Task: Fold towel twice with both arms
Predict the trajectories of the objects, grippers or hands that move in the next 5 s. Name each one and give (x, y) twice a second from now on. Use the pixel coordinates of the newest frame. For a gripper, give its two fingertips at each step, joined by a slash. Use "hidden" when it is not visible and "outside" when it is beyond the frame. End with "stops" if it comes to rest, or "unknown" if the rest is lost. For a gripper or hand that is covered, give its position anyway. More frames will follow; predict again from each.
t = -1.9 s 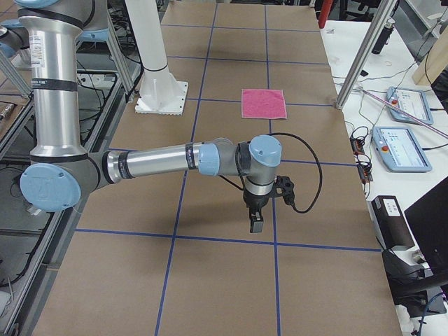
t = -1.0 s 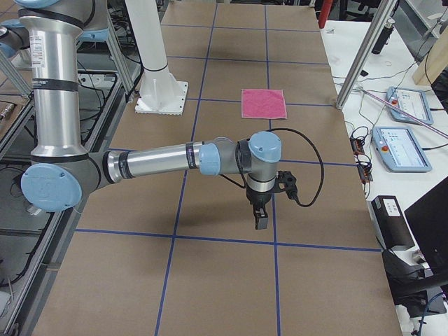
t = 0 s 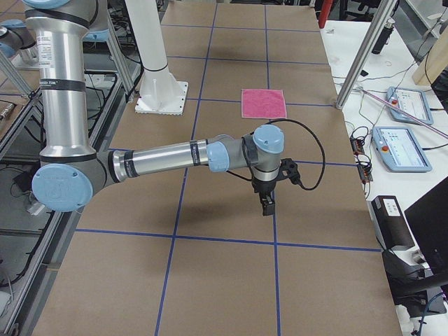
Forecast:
robot's left gripper: outside outside/(265, 4) (267, 14)/(265, 17) (266, 31)/(266, 35) (257, 51)/(260, 54) (251, 68)/(253, 71) (249, 76)/(253, 80) (247, 83)/(252, 87) (245, 85)/(250, 89) (243, 86)/(248, 91) (242, 88)/(247, 92)
robot's right gripper: (258, 192)/(266, 213) (262, 171)/(269, 190) (263, 148)/(268, 166) (260, 130)/(261, 146) (257, 118)/(257, 133) (255, 114)/(255, 129) stops

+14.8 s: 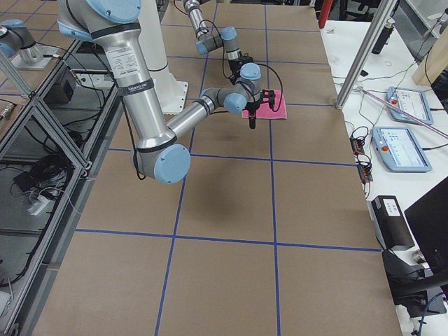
robot's right gripper: (252, 113)/(253, 128) (252, 114)/(253, 128) (252, 114)/(253, 128) (252, 114)/(253, 128) (252, 114)/(252, 128) (247, 111)/(245, 125) (239, 103)/(240, 115) (238, 104)/(243, 113) (240, 110)/(245, 117) (243, 113)/(246, 118) (243, 114)/(246, 118)

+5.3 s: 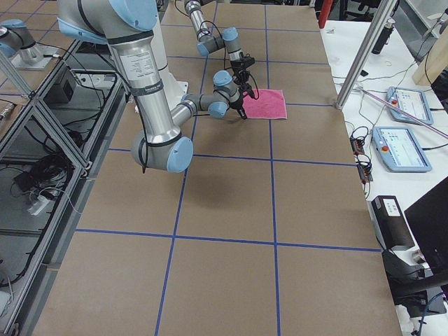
robot's right gripper: (244, 115)/(245, 118) (243, 114)/(245, 118) (243, 113)/(245, 118) (243, 114)/(245, 117) (243, 114)/(245, 117) (243, 113)/(245, 118) (243, 114)/(245, 118) (243, 115)/(244, 117) (243, 115)/(243, 115) (243, 113)/(243, 113) (242, 109)/(242, 109)

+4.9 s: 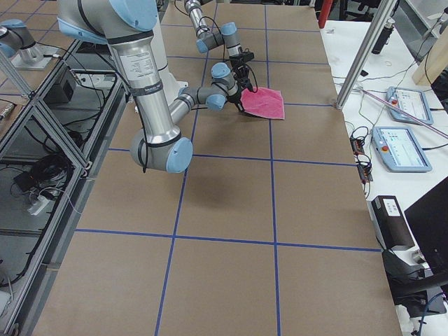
robot's left gripper: (245, 87)/(244, 87) (242, 82)/(242, 82) (241, 80)/(240, 80) (243, 79)/(243, 80) (248, 78)/(248, 78) (251, 76)/(251, 76) (257, 77)/(256, 77) (260, 77)/(260, 78) (264, 80)/(264, 80) stops
robot's right gripper: (242, 110)/(243, 110) (239, 104)/(239, 105) (238, 102)/(238, 102) (242, 102)/(242, 102) (247, 105)/(247, 105) (250, 103)/(250, 104) (253, 102)/(253, 103) (255, 104)/(255, 104) (256, 106)/(256, 106) stops

